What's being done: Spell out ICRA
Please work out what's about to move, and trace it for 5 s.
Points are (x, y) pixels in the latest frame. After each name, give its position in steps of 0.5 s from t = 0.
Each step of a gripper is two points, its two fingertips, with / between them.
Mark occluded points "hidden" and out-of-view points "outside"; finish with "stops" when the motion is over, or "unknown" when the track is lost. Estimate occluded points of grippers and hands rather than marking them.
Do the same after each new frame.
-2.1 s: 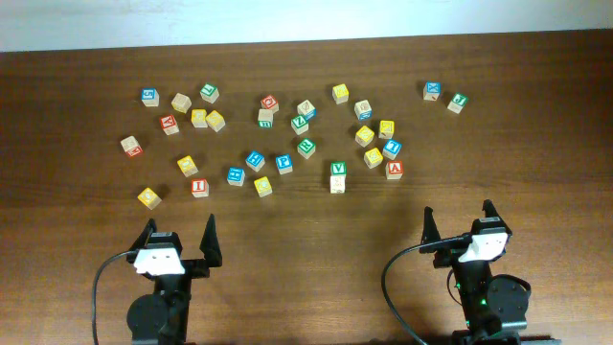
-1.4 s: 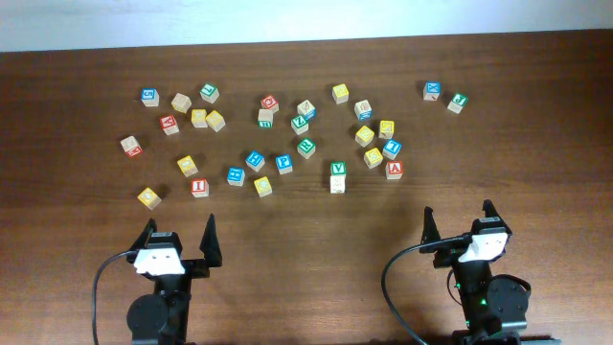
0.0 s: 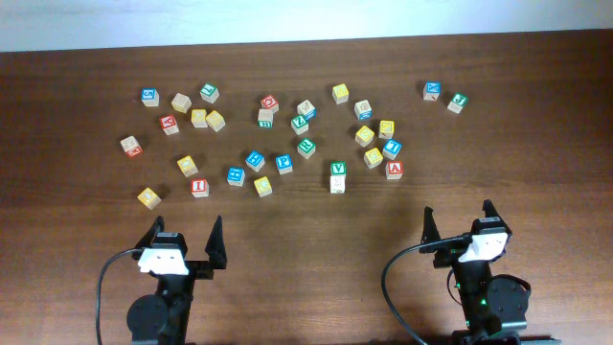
robot's left gripper: (163, 218)/(214, 218) (175, 206)/(227, 217) (193, 149)/(242, 175) (225, 171)/(272, 174) (257, 198)/(302, 193) (221, 186)/(266, 173) (192, 180)/(234, 158) (143, 177)/(186, 152) (187, 192)/(230, 175) (255, 203)/(300, 202) (229, 171)/(276, 163)

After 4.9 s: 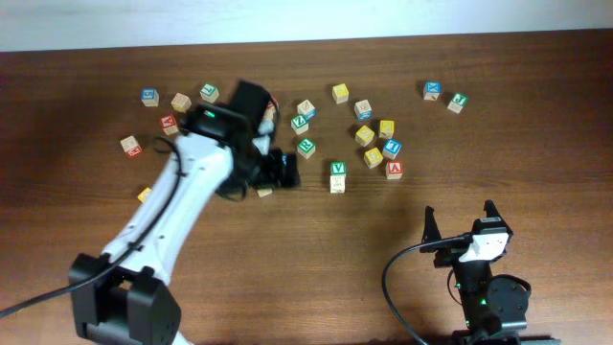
red letter I block: hidden (200, 188) (200, 188) (200, 188) (202, 188) (215, 195) (271, 217) hidden hidden hidden (279, 234)
robot's left gripper: (250, 190)/(297, 187) (185, 173)/(232, 162) (185, 192)/(215, 187) (196, 188)/(209, 186) (198, 191)/(208, 190) (204, 190)/(213, 188) (256, 205)/(265, 204) (265, 231)/(273, 230) (267, 233)/(282, 233) (272, 235)/(283, 235) (262, 221)/(303, 220)

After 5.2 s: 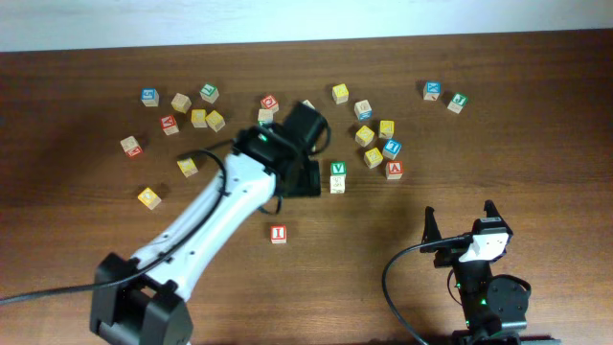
yellow letter C block: hidden (263, 187) (263, 187) (263, 187) (265, 189) (298, 203) (317, 227) (312, 231) (307, 231) (304, 234) (304, 235)
robot's left gripper: (260, 187)/(306, 185) (240, 185)/(281, 174) (253, 194)/(278, 185) (255, 188)/(271, 184) (257, 191)/(266, 188) (281, 174)/(291, 171) (315, 226)/(324, 226) (304, 227)/(312, 227) (302, 225)/(311, 225) (297, 231)/(306, 231) (296, 232)/(308, 232)

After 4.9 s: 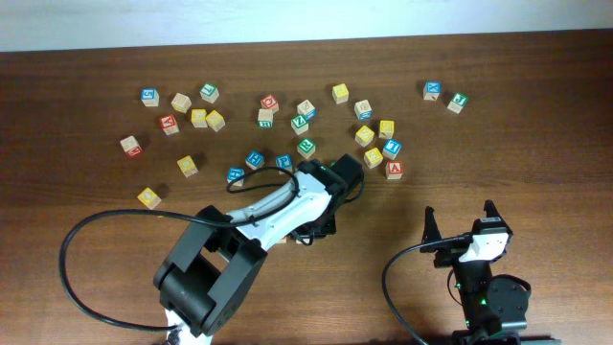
robot's left gripper: (297, 232)/(307, 232) (295, 232)/(310, 231) (283, 211)/(310, 208) (241, 162)/(276, 153) (191, 174)/(235, 157) (213, 201)/(228, 198) (226, 197)/(232, 195) (122, 185)/(169, 160) stops
robot's right gripper: (429, 208)/(479, 204) (429, 208)/(479, 204) (429, 208)/(479, 204) (429, 208)/(479, 204) (429, 208)/(479, 204) (429, 208)/(479, 204) (429, 208)/(479, 204) (429, 208)/(479, 204) (414, 214)/(460, 202) (380, 246)/(410, 218) (381, 245)/(410, 217)

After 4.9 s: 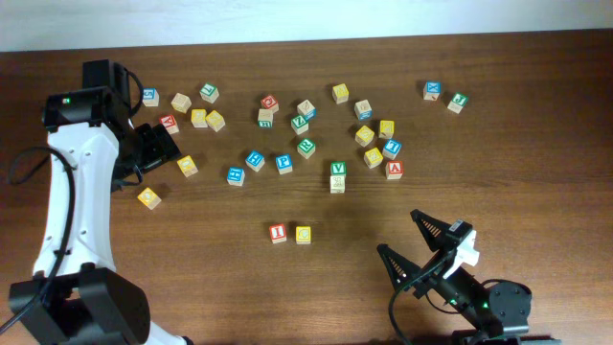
robot's right gripper: (381, 245)/(410, 217) (388, 241)/(419, 209) (392, 205)/(426, 176) (362, 166)/(387, 132) (344, 155)/(380, 131) (338, 153)/(372, 134) (320, 157)/(361, 151) (301, 155)/(339, 143) (307, 145)/(341, 123) (300, 151)/(327, 129) (295, 155)/(319, 134)

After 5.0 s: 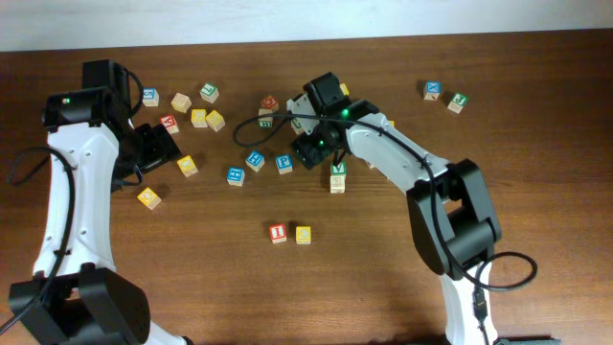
green letter R block: hidden hidden hidden (348, 229) (334, 228) (331, 227) stops
red letter A block: (395, 170) hidden (395, 170) hidden (395, 170) (395, 170) (395, 170) (393, 176) (390, 187) (389, 194) hidden
robot's right gripper: (295, 155)/(319, 134) (303, 150)/(309, 144) (310, 149)/(318, 143) (341, 216)/(350, 213) (323, 229)/(332, 227) (318, 234)/(331, 232) (329, 197)/(351, 195) (384, 165)/(405, 163) (387, 172)/(396, 171) (349, 220)/(359, 219) (344, 227)/(353, 226)

